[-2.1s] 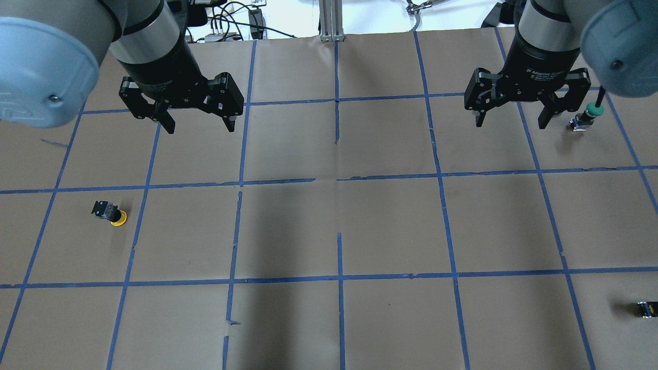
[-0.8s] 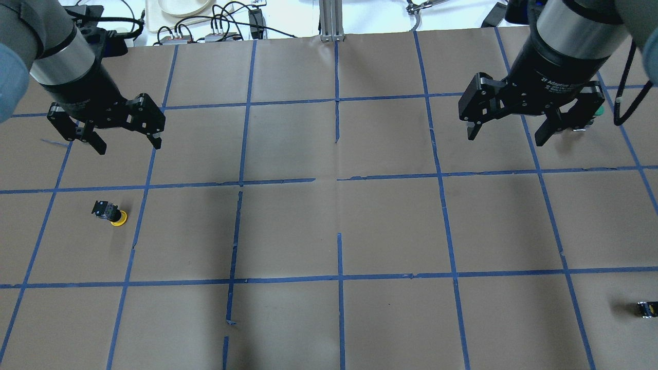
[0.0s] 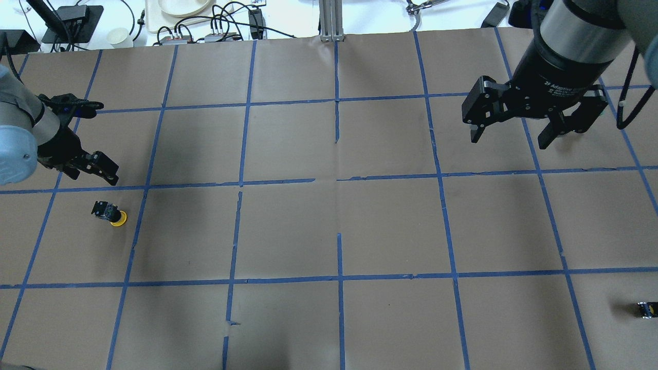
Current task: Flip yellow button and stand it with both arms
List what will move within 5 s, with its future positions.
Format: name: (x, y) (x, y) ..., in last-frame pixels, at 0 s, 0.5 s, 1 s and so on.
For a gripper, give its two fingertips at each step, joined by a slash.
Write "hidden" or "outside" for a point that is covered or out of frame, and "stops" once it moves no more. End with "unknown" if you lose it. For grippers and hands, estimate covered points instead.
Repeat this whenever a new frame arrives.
yellow push button: (109, 214) (109, 214) (109, 214) (109, 214) (116, 211) (159, 206) (231, 189) (305, 164) (365, 141) (390, 130) (396, 128)
robot's left gripper: (79, 175)/(115, 180) (91, 194)/(124, 200) (90, 201)/(123, 207) (92, 209)/(113, 213) (100, 210)/(112, 212) (142, 206)/(152, 206) (213, 193)/(222, 190) (299, 167)/(307, 159) (351, 150)/(358, 140) (375, 143)/(382, 131) (384, 138)/(392, 125)
robot's right gripper: (475, 138)/(537, 144) (475, 138)/(536, 145) (464, 132)/(523, 151) (441, 122)/(491, 158) (440, 120)/(489, 158) (440, 118)/(487, 157) (441, 117)/(487, 157) (450, 110)/(492, 155) (450, 102)/(482, 152) (438, 101)/(463, 154) (425, 99)/(445, 152)

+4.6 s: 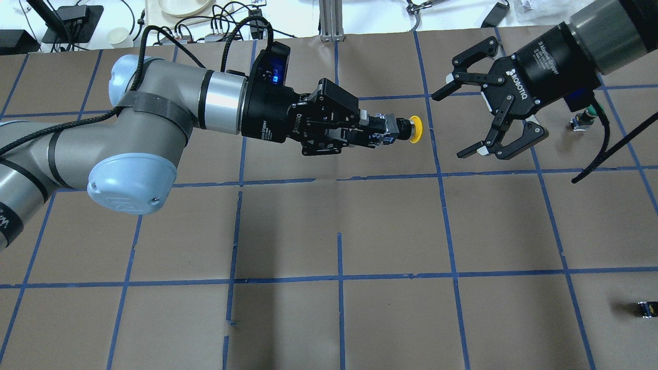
yellow push button: (394, 128) (397, 128) (400, 127) (404, 126) (403, 124) (403, 121) (409, 120) (419, 121) (476, 157) (527, 153) (556, 150)
robot's left gripper: (377, 141)/(385, 128) (385, 138)/(392, 125) (385, 139)/(393, 126) (386, 138)/(394, 125) (385, 139)/(394, 125) (385, 139)/(394, 125) (373, 147)/(393, 113) (366, 146)/(391, 108) (322, 135)/(359, 109) (243, 141)/(290, 129) (176, 136)/(228, 130)
robot's right gripper: (434, 101)/(458, 154) (424, 98)/(443, 151) (414, 98)/(430, 150) (412, 102)/(426, 149) (411, 112)/(418, 138) (411, 111)/(418, 136) (410, 107)/(417, 132) (429, 107)/(437, 132) (478, 139)/(496, 156) (519, 130)/(541, 139) (549, 128)/(572, 135)

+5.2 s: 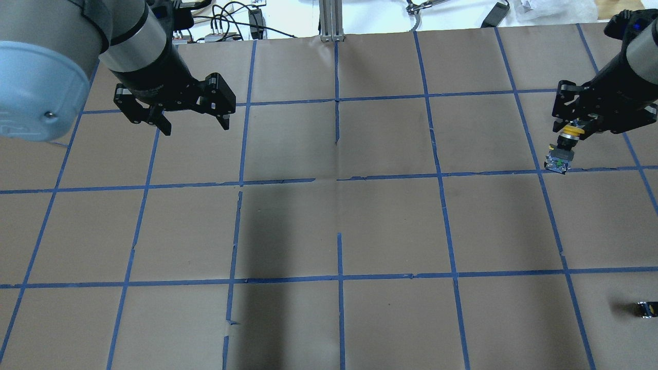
yellow push button: (563, 149) (584, 150) (605, 157) (617, 164) (618, 166) hidden hidden hidden hidden hidden hidden
robot's left gripper: (172, 130)/(225, 124) (161, 110)/(217, 105) (163, 103)/(218, 97) (160, 90)/(215, 85) (140, 86)/(195, 80) (143, 95)/(197, 89) (143, 94)/(197, 87) stops
robot's right gripper: (555, 128)/(578, 135) (578, 127)/(600, 134) (600, 139)/(623, 146) (610, 144)/(633, 149) (615, 145)/(638, 151) (614, 148)/(636, 154) (614, 157)/(636, 165) (615, 164)/(635, 173) (618, 172)/(637, 182) (616, 181)/(635, 191) (619, 184)/(638, 195)

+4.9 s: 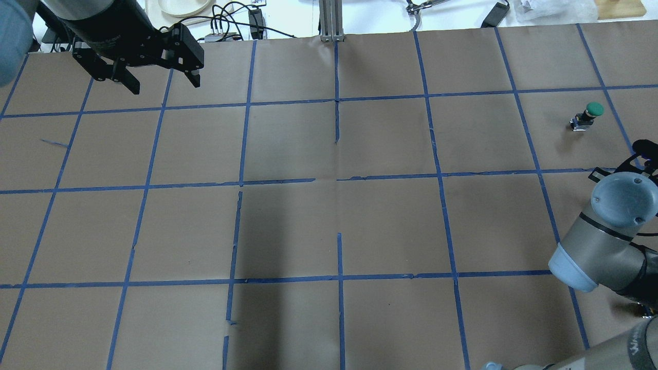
robot's right gripper: (619, 184)/(638, 195) (617, 186)/(636, 197) (616, 185)/(640, 200) (606, 179)/(648, 203) (601, 175)/(642, 198) (614, 166)/outside (623, 139)/outside (587, 122)/(642, 136) (501, 126)/(557, 134) (476, 152)/(533, 158) (469, 155)/(526, 160)

